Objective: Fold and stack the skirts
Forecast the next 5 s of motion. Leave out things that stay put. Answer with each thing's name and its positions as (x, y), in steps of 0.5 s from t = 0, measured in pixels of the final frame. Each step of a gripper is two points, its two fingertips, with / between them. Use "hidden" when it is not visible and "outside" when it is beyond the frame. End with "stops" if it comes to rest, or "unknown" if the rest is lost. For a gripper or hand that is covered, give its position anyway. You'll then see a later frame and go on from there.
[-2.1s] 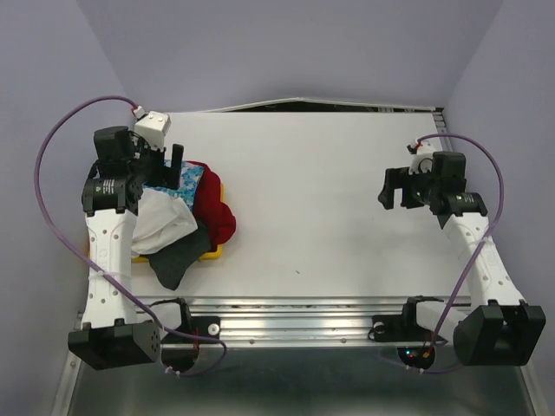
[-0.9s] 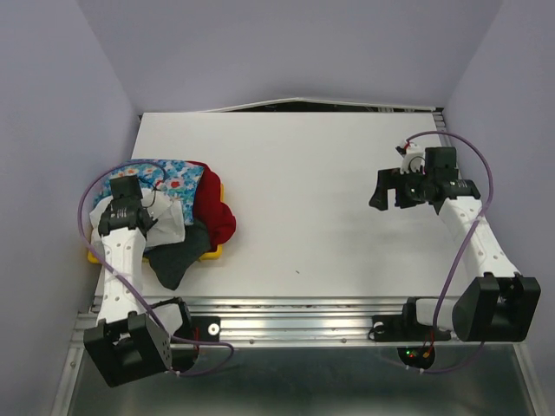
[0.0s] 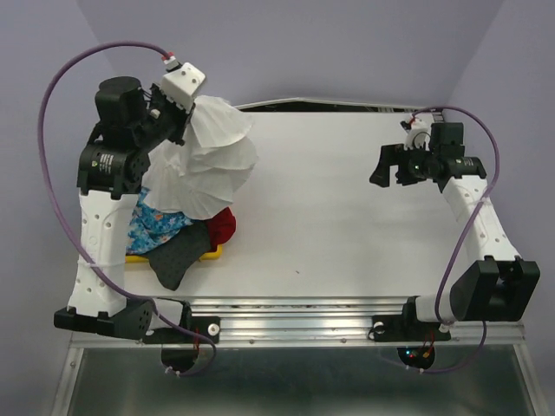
white ruffled skirt: (199, 159) (296, 219) (302, 236) (302, 236) (302, 236) (300, 235) (297, 235) (297, 235) (297, 235) (298, 235) (298, 219)
robot's left gripper: (191, 110)/(191, 110) (307, 202)/(307, 202) (315, 252)/(316, 255) (278, 165)/(292, 184) (260, 176)/(276, 192) (223, 150)/(243, 158) (208, 139)/(228, 144) (252, 153)/(267, 164) (296, 160)/(304, 170) (308, 197)/(313, 210) (303, 205)/(303, 205)
robot's right gripper: (371, 178)/(395, 175) (401, 176)/(425, 179) (393, 200)/(408, 204) (359, 204)/(369, 211) (349, 194)/(349, 195) (295, 180)/(295, 180) (257, 273)/(257, 273) (270, 273)/(276, 251) (345, 208)/(356, 203) (344, 223)/(353, 222) (339, 235)/(342, 235)

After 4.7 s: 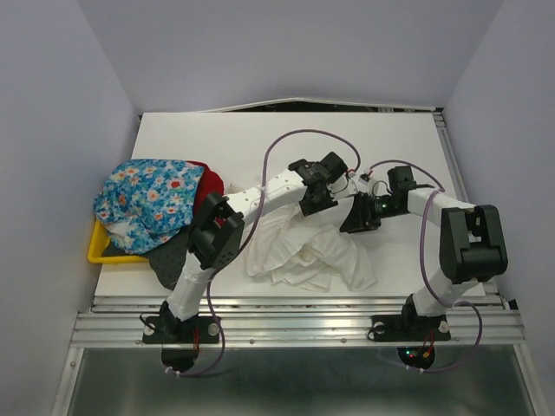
white ruffled skirt: (298, 235) (298, 205) (301, 197) (306, 206) (308, 205) (306, 206) (307, 206) (309, 200) (303, 162) (311, 166) (316, 192)
robot's left gripper: (303, 200)/(307, 212) (307, 171)/(307, 171) (276, 172)/(276, 172) (276, 183)/(276, 183) (275, 178)/(277, 179) (271, 177)/(276, 182) (274, 183)/(281, 191) (272, 177)/(272, 177) (262, 126)/(262, 126) (273, 121)/(273, 121) (310, 167)/(310, 167)
robot's right gripper: (340, 229)/(347, 231) (339, 237)/(339, 237) (334, 239)/(335, 239) (341, 192)/(346, 190) (327, 185)/(336, 187) (327, 185)/(327, 185) (327, 185)/(327, 185) (338, 176)/(338, 176) (364, 122)/(364, 122) (375, 113)/(375, 113) (339, 144)/(339, 144)

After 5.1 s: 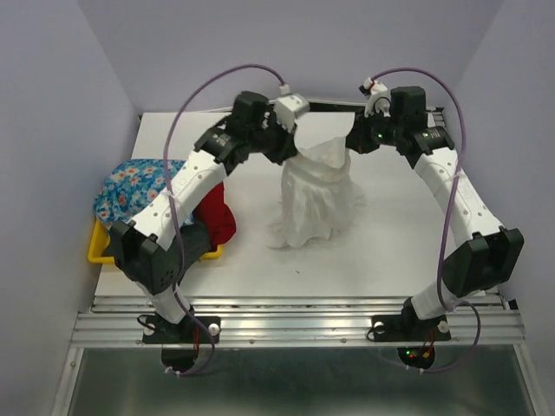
white ruffled skirt: (317, 196) (323, 154) (319, 164) (316, 153) (317, 100) (312, 152) (312, 156) (317, 116) (320, 128) (318, 135) (317, 146)
robot's left gripper: (296, 151)/(296, 151) (293, 142)/(293, 142) (280, 138)/(280, 138) (287, 100)/(287, 100) (277, 58)/(277, 58) (274, 177)/(274, 177) (278, 132)/(278, 132) (278, 86)/(278, 86) (275, 93)/(275, 93) (280, 132)/(280, 132) (277, 125)/(277, 125)
robot's right gripper: (346, 139)/(346, 139) (367, 117)/(367, 117) (371, 124)/(371, 124) (364, 96)/(364, 96) (379, 52)/(379, 52) (353, 175)/(353, 175) (358, 150)/(358, 150) (367, 86)/(367, 86) (365, 95)/(365, 95) (358, 138)/(358, 138) (360, 130)/(360, 130)

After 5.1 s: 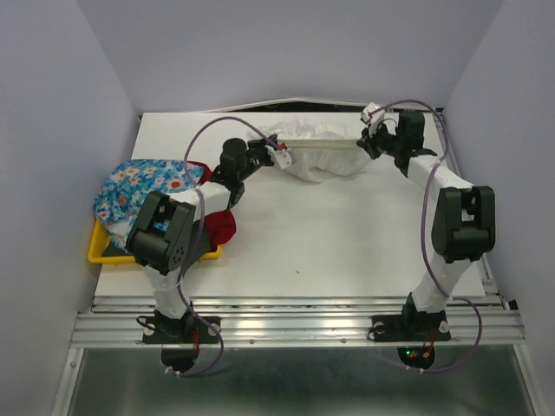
white ruffled skirt: (317, 150) (313, 192) (315, 199) (312, 202) (329, 200) (348, 212) (349, 212) (349, 212) (349, 212) (337, 206) (330, 212)
robot's left gripper: (275, 136)/(275, 136) (283, 219)/(283, 229) (298, 217)/(298, 230) (284, 206)/(288, 212) (317, 238)/(319, 244) (336, 211)/(339, 219) (310, 201)/(315, 207) (305, 208)/(310, 214) (304, 205)/(309, 211) (293, 201)/(297, 204) (293, 210)/(297, 216)
robot's right gripper: (360, 141)/(360, 141) (362, 229)/(362, 225) (362, 233)/(369, 213) (348, 214)/(360, 209) (371, 183)/(387, 179) (369, 170)/(384, 164) (405, 199)/(424, 206) (400, 182)/(416, 197) (395, 196)/(408, 207) (359, 174)/(359, 175) (364, 183)/(369, 190)

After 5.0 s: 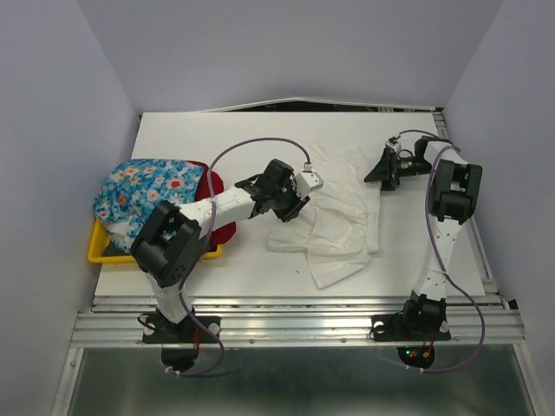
white ruffled skirt: (330, 213) (349, 199) (349, 199) (349, 199) (349, 199) (344, 207) (338, 217) (336, 218) (336, 218) (336, 218) (336, 223)
robot's left gripper: (293, 210)/(297, 216) (286, 219)/(289, 231) (301, 221)/(302, 235) (300, 217)/(302, 234) (303, 228)/(303, 242) (302, 255)/(301, 259) (307, 228)/(306, 245) (287, 139)/(299, 150) (288, 160)/(303, 169) (294, 171)/(294, 171) (280, 161)/(292, 177)
robot's right gripper: (364, 183)/(369, 190) (384, 177)/(403, 172) (392, 229)/(405, 210) (390, 244)/(390, 218) (384, 239)/(382, 223) (390, 241)/(391, 212) (412, 190)/(427, 169) (371, 162)/(387, 162) (364, 162)/(378, 164) (360, 173)/(362, 172) (360, 179)/(360, 179)

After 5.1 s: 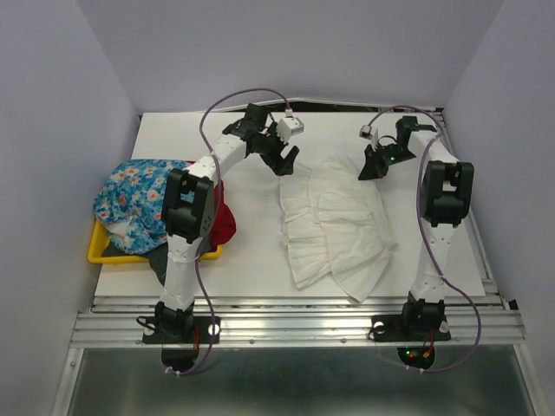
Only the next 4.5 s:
white ruffled skirt: (336, 224) (336, 224) (336, 224) (316, 204) (314, 189) (310, 204) (309, 211) stops
robot's left gripper: (280, 155)/(293, 172) (292, 162)/(301, 180) (293, 177)/(296, 184) (277, 147)/(277, 147) (273, 157)/(273, 157) (269, 198)/(269, 198) (265, 197)/(269, 205) (288, 221)/(290, 236) (299, 238)/(301, 253) (310, 255)/(310, 271)
robot's right gripper: (358, 179)/(358, 179) (357, 178)/(357, 178) (358, 173)/(358, 173) (355, 158)/(355, 158) (354, 151)/(354, 151) (346, 196)/(346, 196) (347, 207)/(349, 193) (344, 198)/(347, 189) (332, 190)/(335, 186) (331, 217)/(333, 214)

